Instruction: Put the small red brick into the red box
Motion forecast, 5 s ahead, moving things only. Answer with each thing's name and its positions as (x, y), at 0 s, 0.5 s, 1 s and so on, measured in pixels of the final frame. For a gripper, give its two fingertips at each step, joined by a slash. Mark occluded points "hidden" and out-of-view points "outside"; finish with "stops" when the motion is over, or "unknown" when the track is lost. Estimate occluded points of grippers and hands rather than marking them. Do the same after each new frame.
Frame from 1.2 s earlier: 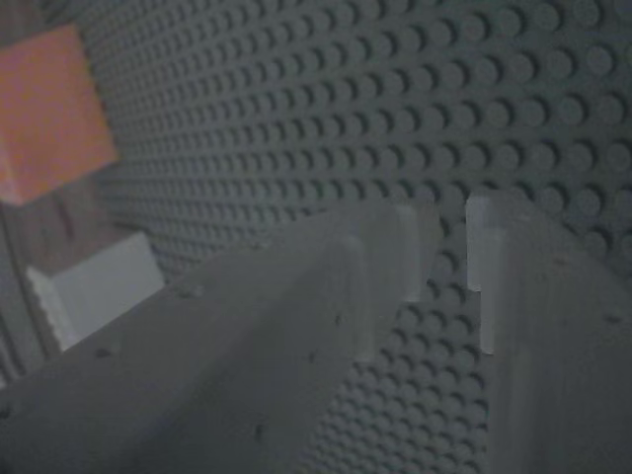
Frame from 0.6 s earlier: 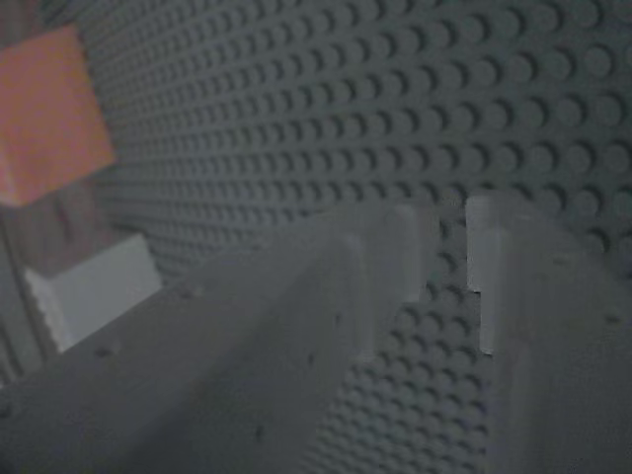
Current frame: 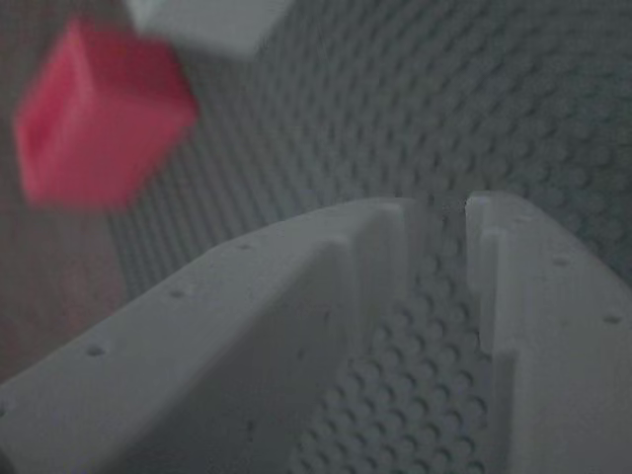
small red brick: hidden hidden (342, 162) (380, 209) (405, 228) (415, 221) (414, 222) (411, 226) stops
white gripper: (425, 235)/(472, 235) (376, 230)/(472, 235) (327, 224)/(472, 235) (319, 223)/(472, 235) (322, 223)/(472, 235) (325, 224)/(472, 235) (339, 226)/(473, 235) (355, 228)/(473, 235) (367, 230)/(474, 235) stops

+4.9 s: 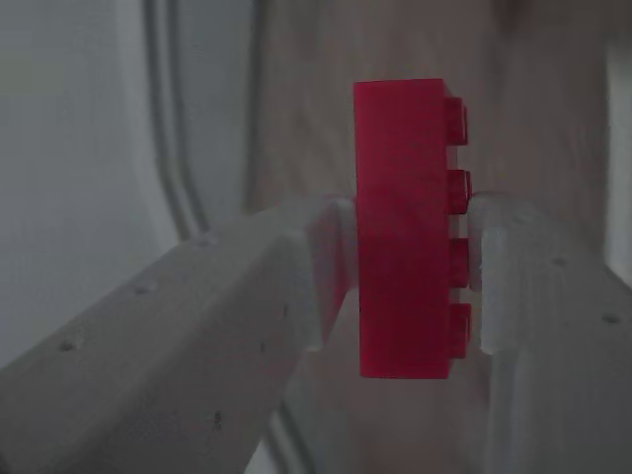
small red brick: (409, 229) (409, 229) (430, 204) (465, 163) (494, 130) hidden hidden hidden hidden hidden hidden
white gripper: (367, 230)/(474, 235) (367, 230)/(474, 235) (350, 228)/(474, 235) (321, 225)/(473, 235) (310, 224)/(472, 235) (375, 231)/(472, 235) (427, 236)/(472, 235) (431, 237)/(472, 235) stops

